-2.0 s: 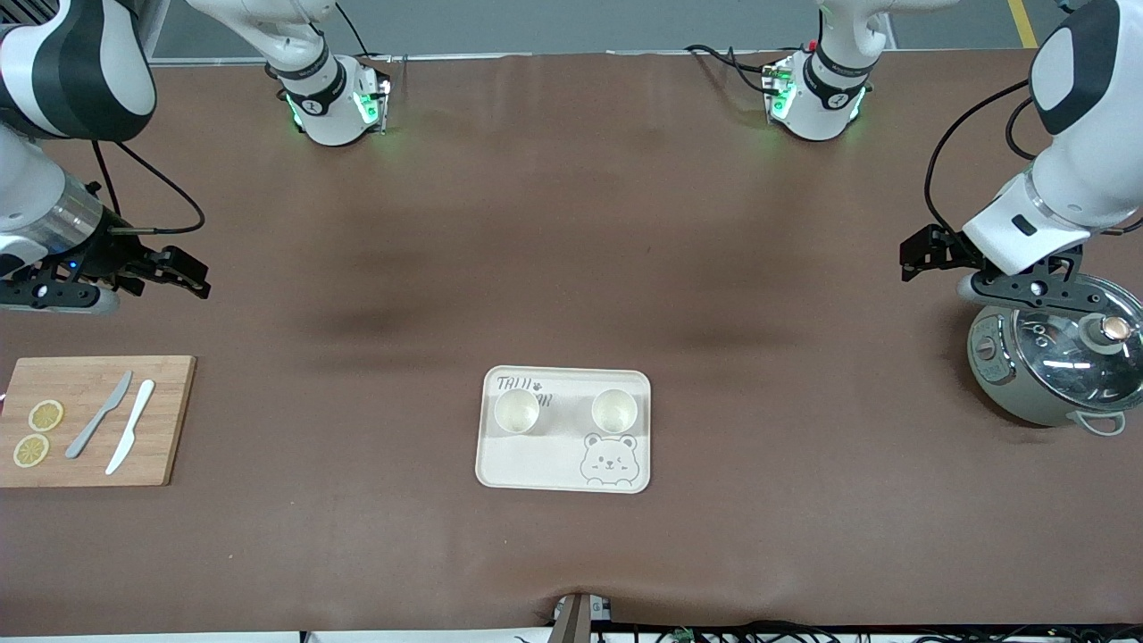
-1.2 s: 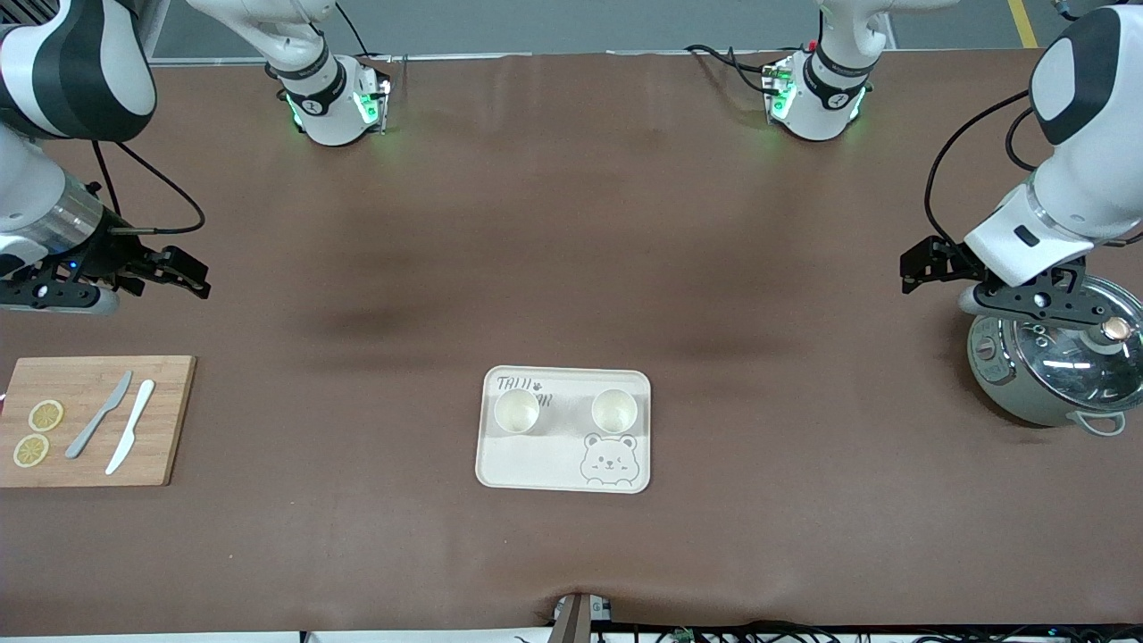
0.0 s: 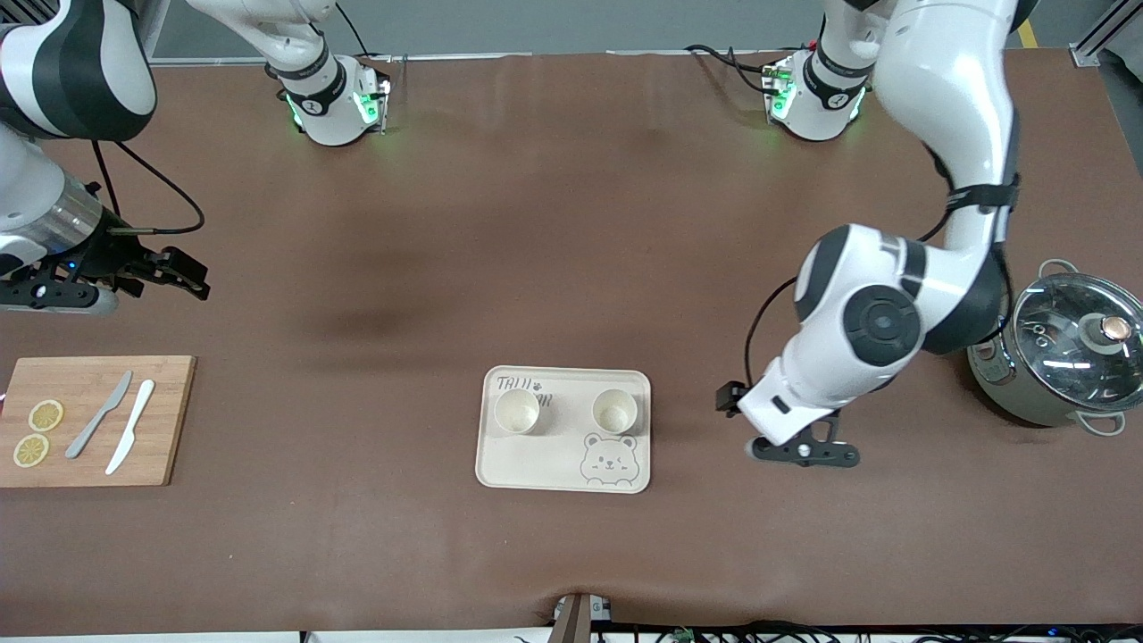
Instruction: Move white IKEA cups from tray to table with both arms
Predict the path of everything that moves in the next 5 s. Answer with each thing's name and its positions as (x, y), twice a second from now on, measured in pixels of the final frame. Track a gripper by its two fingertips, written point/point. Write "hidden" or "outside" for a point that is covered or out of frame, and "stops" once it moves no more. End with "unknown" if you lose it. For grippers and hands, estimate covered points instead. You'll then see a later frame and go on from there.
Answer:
white cup: (614, 411) (614, 411) (614, 411) (614, 411) (614, 411) (614, 411) (616, 410) (620, 409) (625, 408) (643, 399) (688, 375)
robot's left gripper: (730, 411)/(789, 416) (657, 414)/(714, 419) (635, 417)/(689, 421) (619, 413)/(672, 416) (617, 413)/(668, 416) (614, 411)/(664, 415) (616, 412)/(655, 414) (620, 408)/(622, 409) (625, 415)/(627, 415) (659, 409)/(661, 410) (707, 382)/(710, 382)

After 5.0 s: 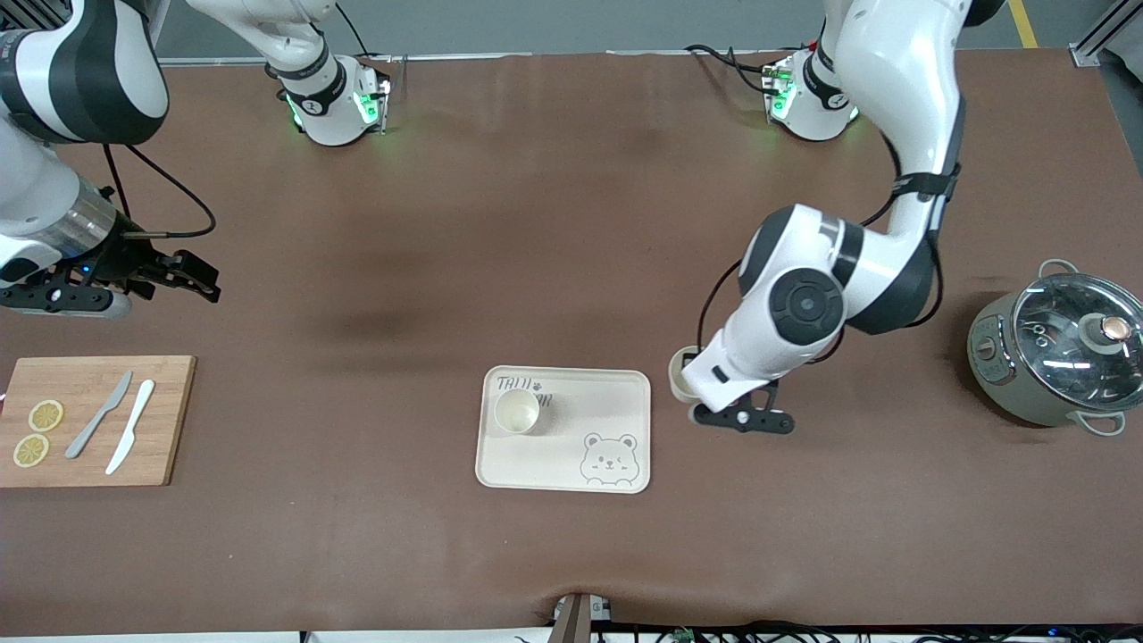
white cup: (691, 373) (749, 345) (790, 319) (808, 308) (821, 301) (840, 295) (850, 292) stops
robot's left gripper: (712, 380)/(715, 380) (772, 349)/(774, 350) (804, 326)/(806, 326) (838, 311)/(840, 312) (844, 309)/(845, 309) (854, 302)/(856, 303) (865, 300)/(867, 301) (861, 299)/(863, 300) (859, 301)/(866, 304) (850, 299)/(879, 311) (854, 301)/(884, 313)
robot's right gripper: (156, 294)/(216, 297) (209, 288)/(267, 299) (314, 293)/(365, 314) (415, 321)/(462, 348) (454, 347)/(499, 373) (466, 366)/(510, 391) (466, 378)/(509, 402) (463, 386)/(506, 410) (468, 389)/(510, 412) stops

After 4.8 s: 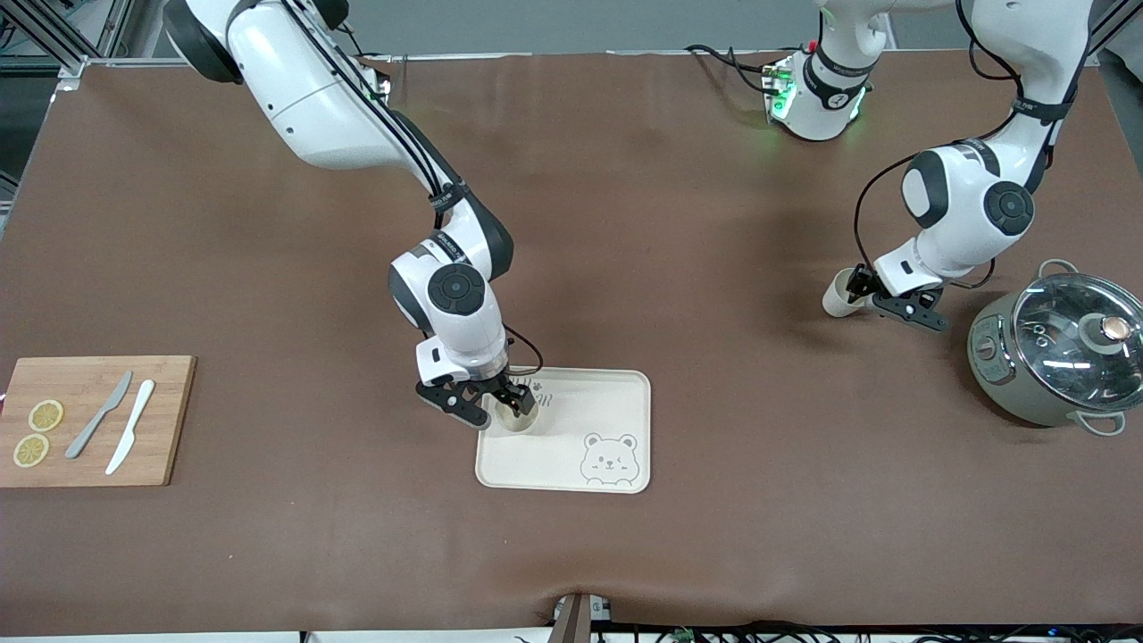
white cup: (518, 411) (518, 411) (518, 411) (515, 409) (512, 408) (463, 387) (403, 362) (343, 338) (271, 324) (273, 339) (300, 363)
robot's left gripper: (851, 300)/(881, 312) (856, 297)/(887, 309) (862, 284)/(895, 298) (879, 272)/(916, 286) (894, 276)/(949, 293) (891, 313)/(951, 326) (878, 313)/(942, 323) (889, 307)/(956, 317) (902, 309)/(974, 316) (895, 300)/(967, 309) (896, 292)/(967, 301)
robot's right gripper: (476, 389)/(517, 410) (474, 390)/(516, 411) (475, 392)/(515, 411) (488, 401)/(503, 408) (495, 405)/(498, 406) (496, 407)/(498, 408) (463, 383)/(465, 384) (325, 337)/(328, 338) (242, 324)/(246, 324) (252, 343)/(255, 343) (288, 372)/(290, 372)

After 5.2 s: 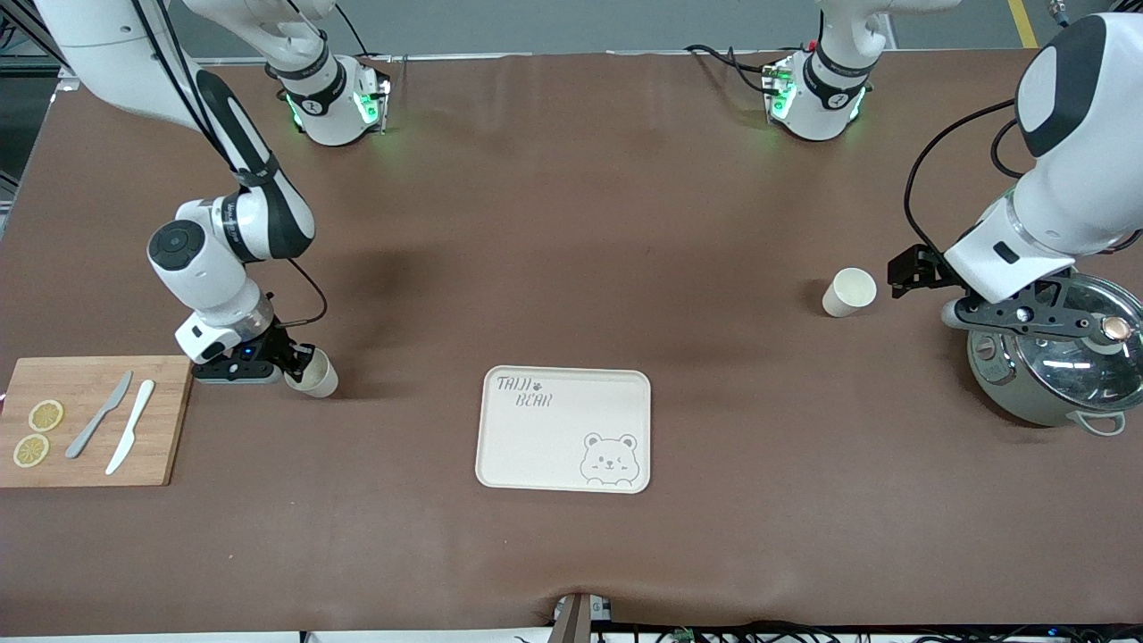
robot's left gripper: (896, 292)/(967, 302) (892, 292)/(962, 302) (880, 294)/(949, 305) stops
robot's right gripper: (294, 377)/(297, 377) (302, 386)/(305, 386) (284, 389)/(312, 388) (237, 366)/(289, 367) (154, 298)/(218, 304) (99, 279)/(171, 284) (45, 268)/(124, 270) (47, 251)/(126, 253) (75, 237)/(152, 236) (89, 225)/(165, 224) (89, 224)/(165, 223)

